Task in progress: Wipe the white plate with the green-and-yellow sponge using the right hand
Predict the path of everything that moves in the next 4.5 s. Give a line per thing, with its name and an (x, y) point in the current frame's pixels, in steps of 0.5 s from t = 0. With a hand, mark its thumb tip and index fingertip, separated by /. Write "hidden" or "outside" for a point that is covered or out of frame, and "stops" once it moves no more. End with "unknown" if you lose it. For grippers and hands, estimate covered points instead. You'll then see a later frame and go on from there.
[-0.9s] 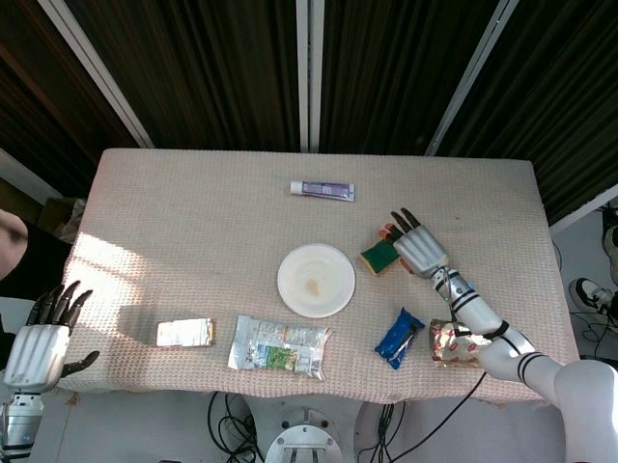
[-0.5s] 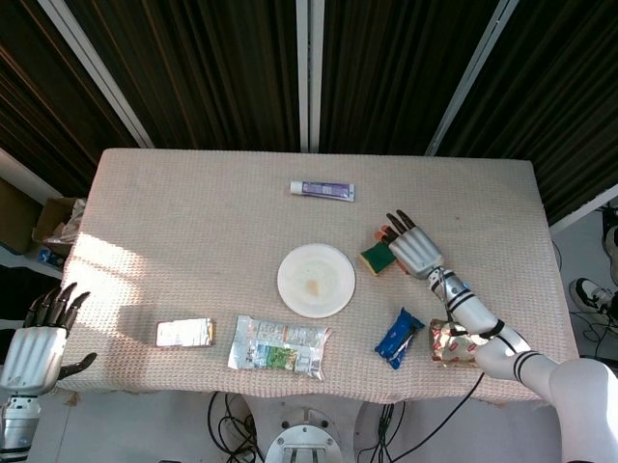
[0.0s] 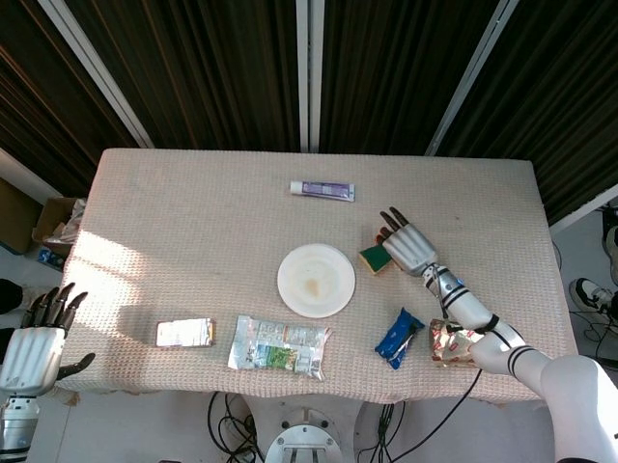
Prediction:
green-and-yellow sponge: (381, 254) (354, 260) (320, 278) (318, 280) (318, 281) (323, 289) (318, 280) (322, 274) (363, 257) (380, 250)
left robot hand: (94, 355)/(87, 293) (94, 356)/(86, 294) (88, 358)/(78, 297) (87, 359)/(77, 298) (86, 359)/(75, 299) (87, 359)/(76, 299) (85, 360)/(73, 300) (83, 361)/(71, 301) (87, 360)/(76, 300) (94, 355)/(84, 294)
right robot hand: (394, 260)/(378, 239) (367, 265)/(349, 246) (330, 284)/(307, 269) (327, 286)/(304, 273) (327, 287)/(304, 275) (333, 295)/(312, 286) (327, 287)/(304, 276) (331, 281)/(308, 269) (371, 266)/(349, 239) (427, 261)/(407, 221)

